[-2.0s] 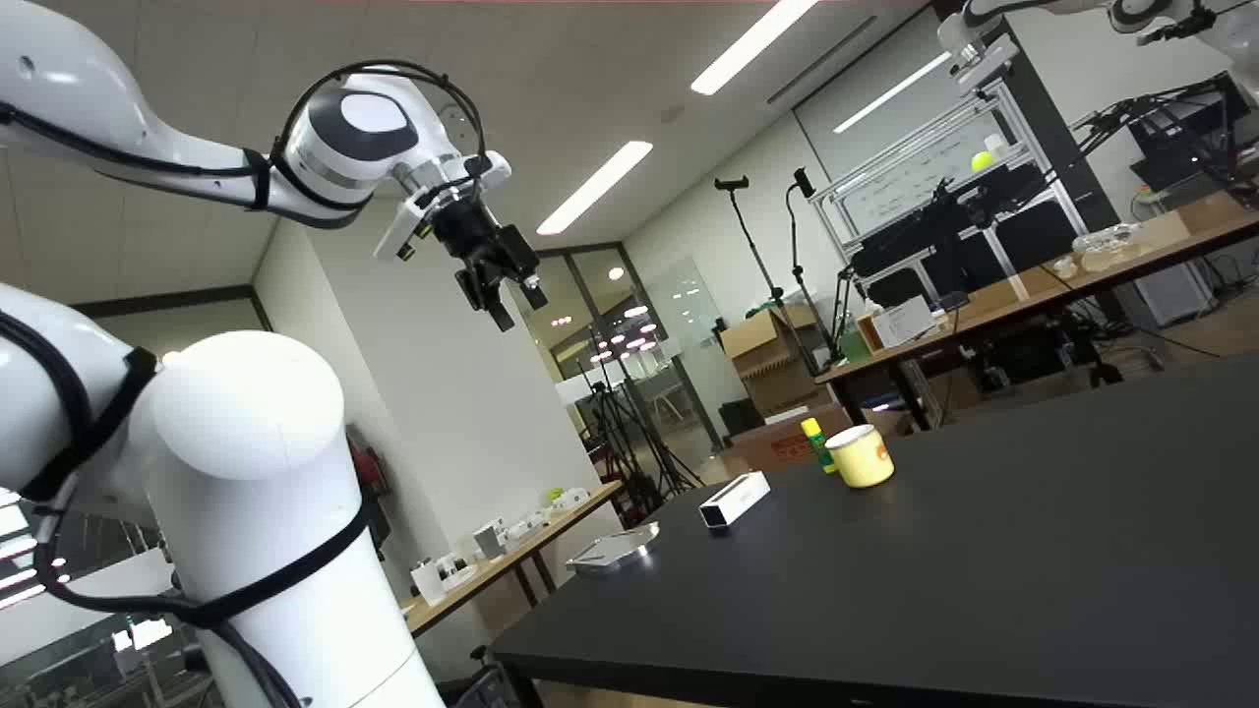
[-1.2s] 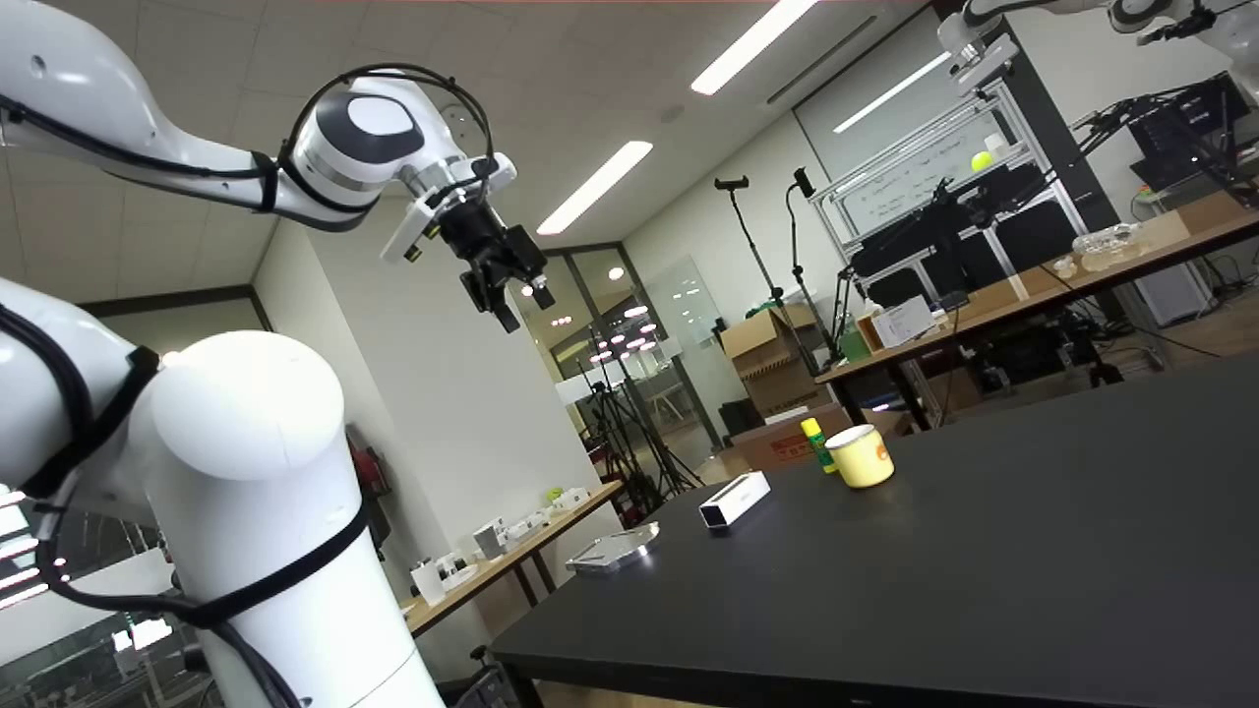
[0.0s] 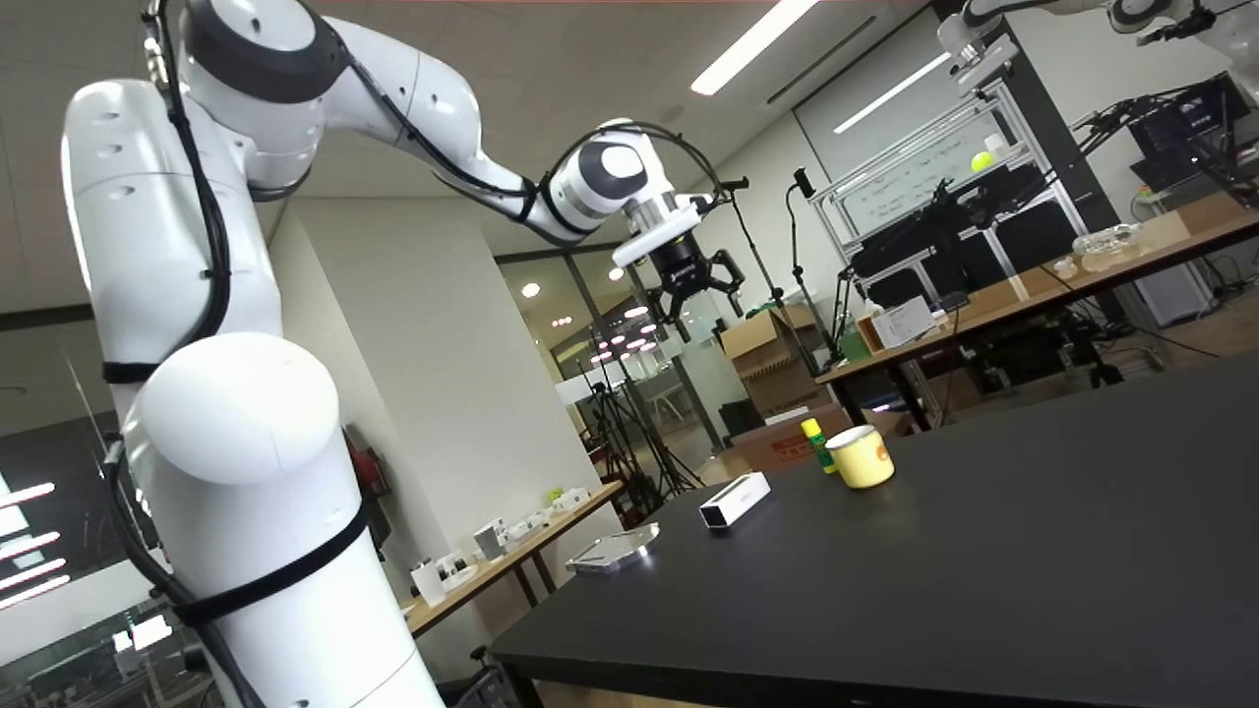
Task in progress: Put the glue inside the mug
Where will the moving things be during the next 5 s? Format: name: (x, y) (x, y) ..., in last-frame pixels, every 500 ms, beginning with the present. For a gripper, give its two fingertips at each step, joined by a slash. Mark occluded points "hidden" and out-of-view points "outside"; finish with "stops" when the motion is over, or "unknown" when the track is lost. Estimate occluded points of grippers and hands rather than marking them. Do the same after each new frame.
gripper: (740, 314)/(692, 338) (767, 288)/(719, 315) (776, 287)/(728, 314) (812, 306)/(767, 333) (800, 337)/(760, 362) (804, 335)/(764, 360) (809, 346)/(771, 372) (809, 364)/(774, 390) (811, 368)/(778, 394) stops

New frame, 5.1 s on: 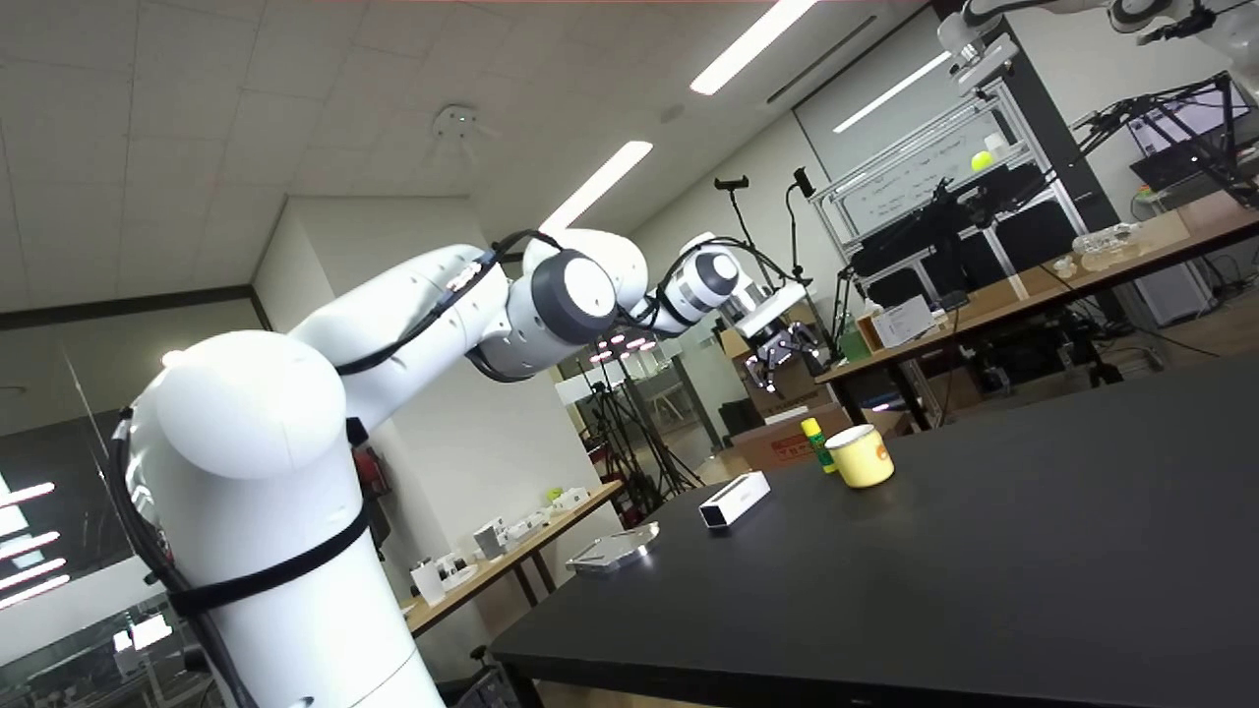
gripper: (819, 370)/(785, 397) (815, 370)/(787, 399) (809, 380)/(783, 410) (812, 389)/(787, 419) (816, 402)/(791, 433) (815, 406)/(790, 436) (814, 406)/(791, 436) (815, 411)/(791, 441) (815, 419)/(797, 442) stops

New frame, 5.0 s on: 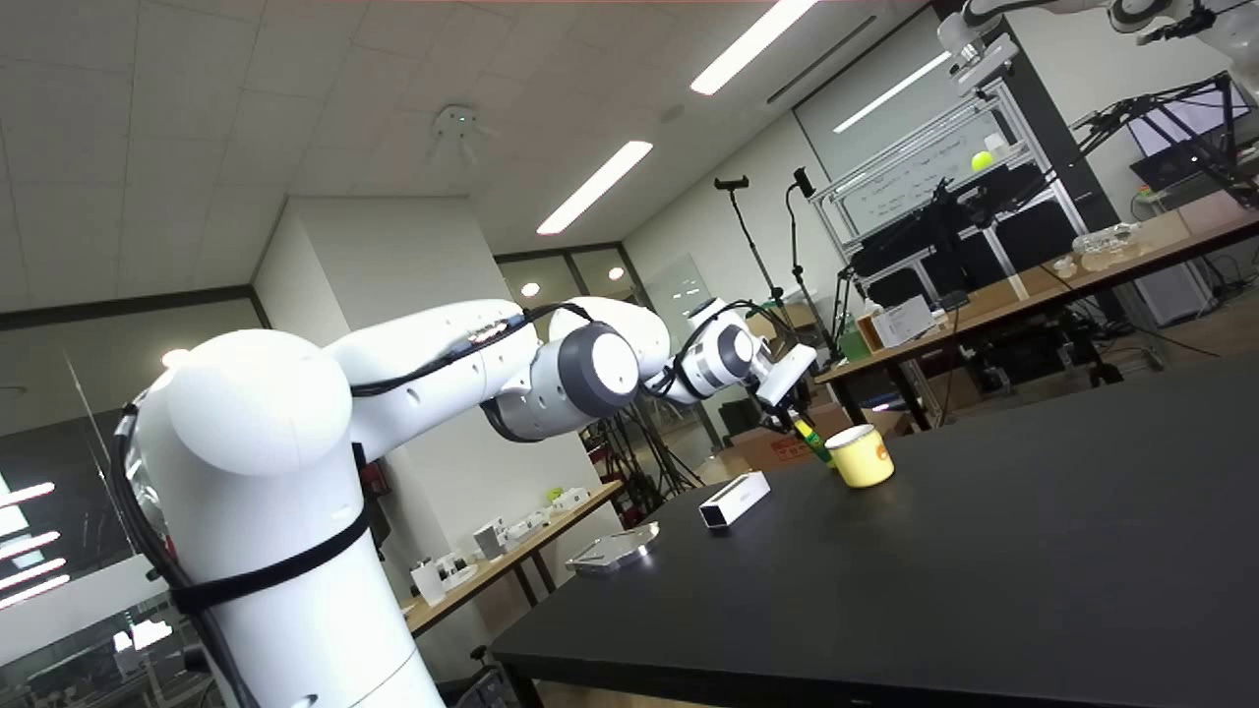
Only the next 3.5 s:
green and yellow glue stick: (814, 442) (808, 409) (812, 385) (829, 392) (835, 401) (840, 414) (846, 430) (852, 444)
gripper: (811, 425)/(802, 436) (799, 394)/(791, 405) (804, 363)/(795, 374) (824, 370)/(813, 380) (831, 380)/(819, 389) (836, 393)/(823, 402) (843, 411)/(825, 423) (846, 385)/(813, 410)

